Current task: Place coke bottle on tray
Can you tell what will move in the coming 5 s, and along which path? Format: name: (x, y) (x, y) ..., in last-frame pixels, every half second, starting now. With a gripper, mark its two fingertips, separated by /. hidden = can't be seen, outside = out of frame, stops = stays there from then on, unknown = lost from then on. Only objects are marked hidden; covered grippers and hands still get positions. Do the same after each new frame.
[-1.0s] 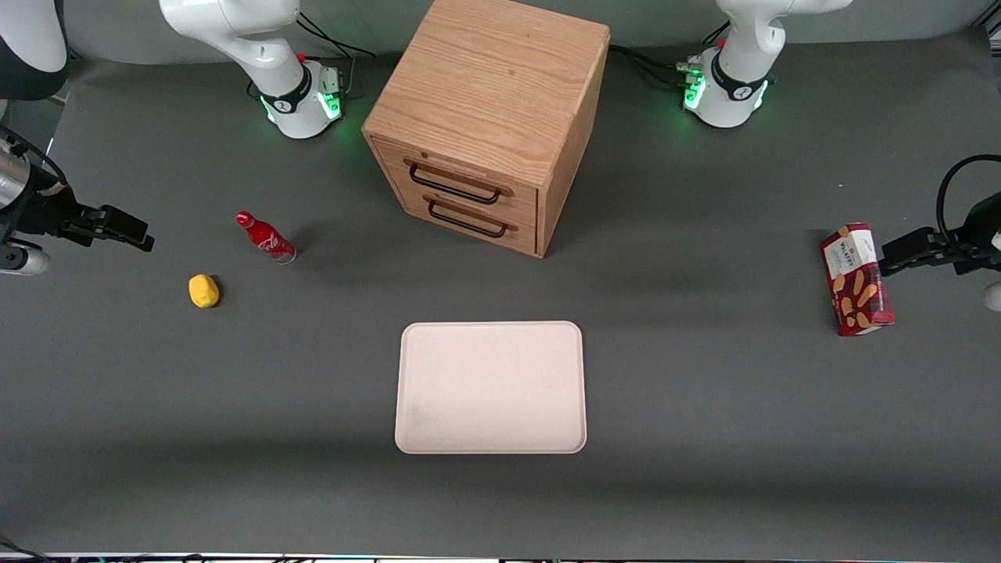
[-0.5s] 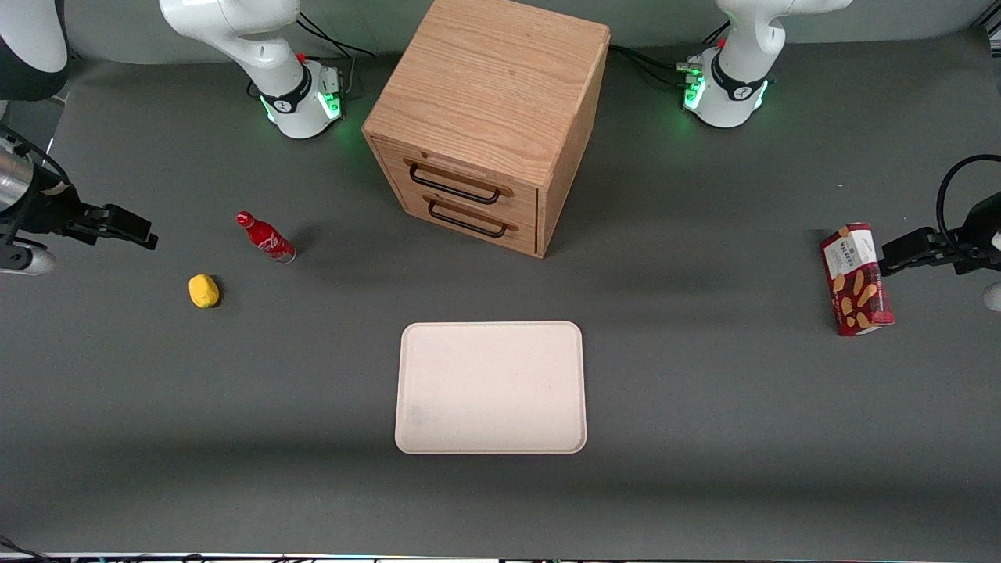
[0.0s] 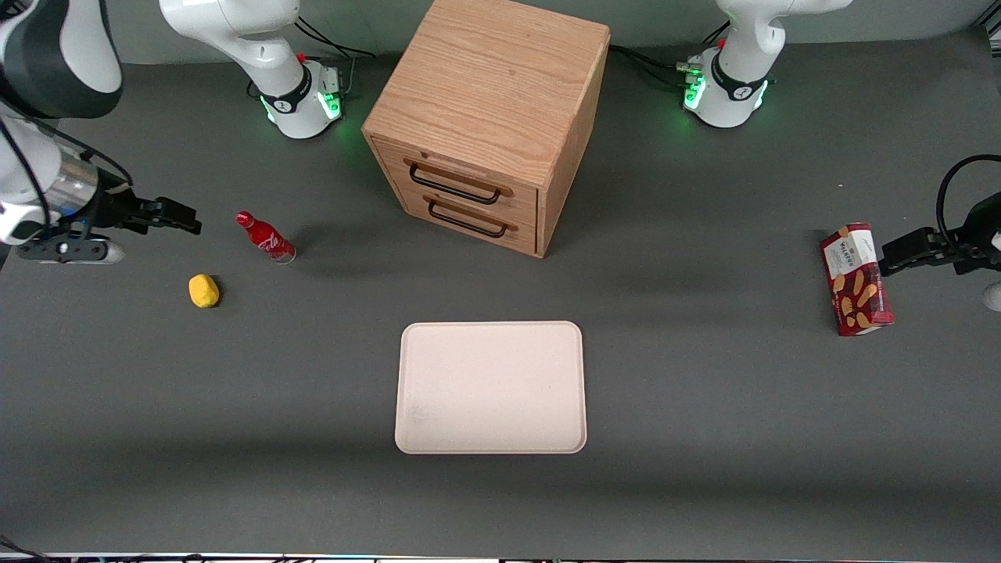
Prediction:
red coke bottle: (267, 239) (267, 239) (267, 239) (267, 239) (270, 239) (262, 242) (236, 259) (196, 287) (269, 332) (344, 377) (402, 413)
gripper: (149, 230)/(198, 230) (204, 229)/(246, 227) (234, 228)/(274, 224) (233, 227)/(273, 223) (248, 228)/(262, 226) (247, 228)/(261, 226) (201, 238)/(217, 236) (158, 271)/(179, 269) (217, 323)/(238, 320) (311, 373)/(330, 369) (384, 401)/(401, 396)

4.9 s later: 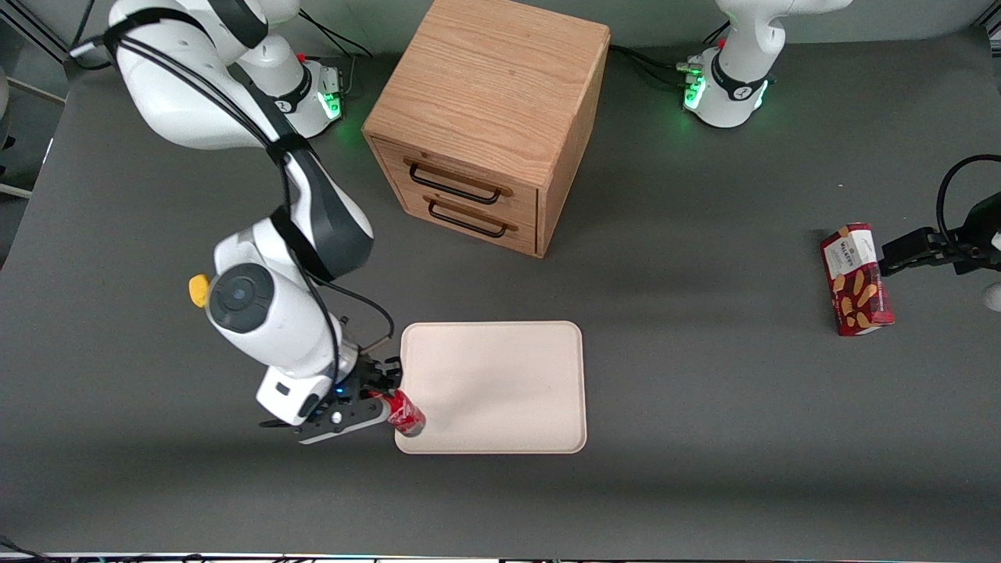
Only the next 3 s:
gripper: (374, 399)/(391, 393) (394, 404)/(410, 399) (389, 405)/(405, 401) (375, 407)/(418, 396) (332, 413)/(384, 402) (239, 359)/(291, 357) (131, 260)/(181, 266)

